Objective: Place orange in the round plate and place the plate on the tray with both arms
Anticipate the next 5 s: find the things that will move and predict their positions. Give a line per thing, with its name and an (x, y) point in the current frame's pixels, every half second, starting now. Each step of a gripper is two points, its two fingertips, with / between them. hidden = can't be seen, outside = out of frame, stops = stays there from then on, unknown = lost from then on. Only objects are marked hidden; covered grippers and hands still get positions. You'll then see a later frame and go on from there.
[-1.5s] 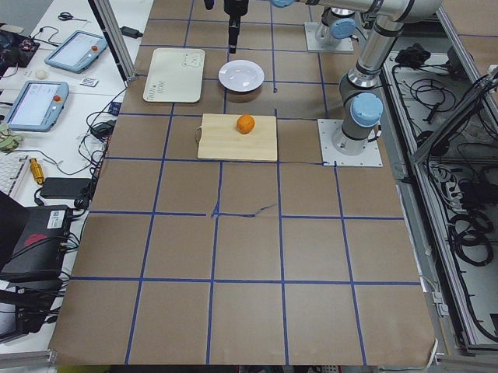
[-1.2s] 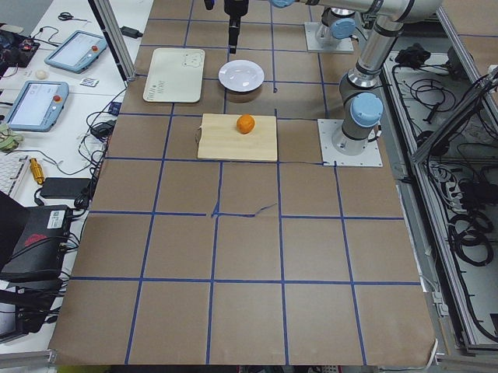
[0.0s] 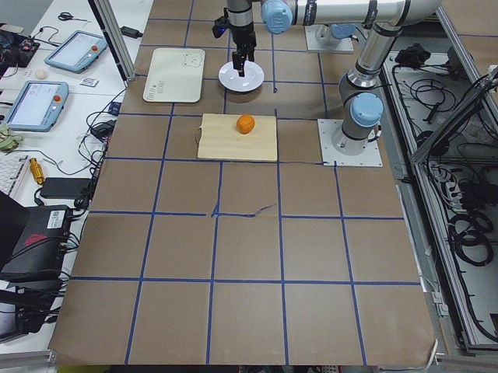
orange: (246, 124) (246, 124) (246, 124) (245, 123) (244, 122) (244, 109) (245, 93) (246, 77) (242, 73) (239, 73) (243, 75)
robot's left gripper: (243, 77)/(251, 63) (246, 105)/(259, 93) (239, 120)/(254, 112) (238, 127)/(253, 119) (238, 128)/(250, 121) (232, 112)/(240, 103) (241, 88)/(243, 77) (247, 80)/(247, 70) (246, 80)/(246, 70) (240, 73)/(239, 60) (239, 63)/(239, 49)

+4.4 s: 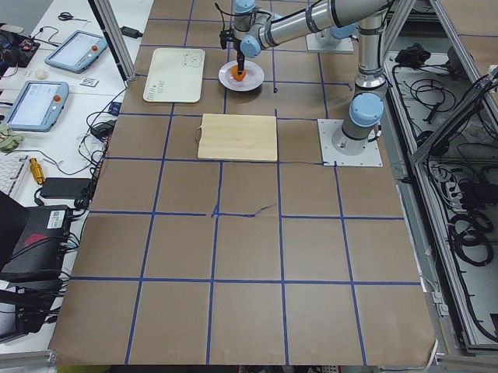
orange: (238, 72) (243, 74) (247, 76) (246, 78) (246, 77) (246, 77) (246, 77) (246, 77) (242, 77) (236, 78) (223, 72)
round white plate: (241, 75) (241, 75) (241, 75) (241, 75) (241, 75) (241, 75) (241, 75) (241, 75) (238, 74) (233, 73) (224, 67)
robot's left gripper: (240, 74)/(240, 61) (239, 65)/(239, 52) (244, 47)/(244, 33) (255, 30)/(255, 15) (255, 33)/(256, 18) (245, 45)/(248, 30) (241, 52)/(243, 36) stops
robot's right gripper: outside outside outside (232, 32)/(233, 26) (235, 57)/(236, 51) (238, 65)/(239, 59) (241, 71)/(242, 65) (242, 73)/(243, 68) (242, 73)/(242, 72) (235, 68)/(235, 68) (231, 65)/(231, 65)

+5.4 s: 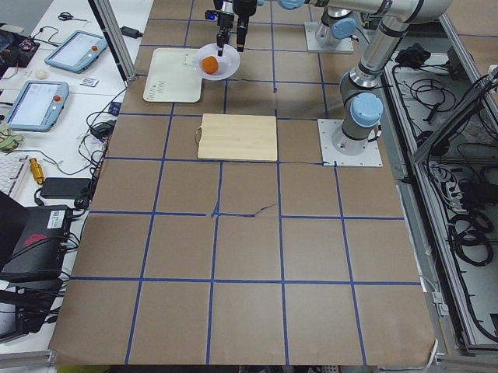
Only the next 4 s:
orange: (209, 64) (197, 66) (185, 68) (179, 67) (178, 65) stops
round white plate: (216, 61) (199, 63) (182, 64) (175, 65) stops
robot's right gripper: (221, 59)/(222, 58) (191, 52)/(192, 52) (179, 58)/(179, 58) (183, 62)/(185, 61) (179, 45)/(186, 43) (188, 17)/(194, 11) outside outside outside

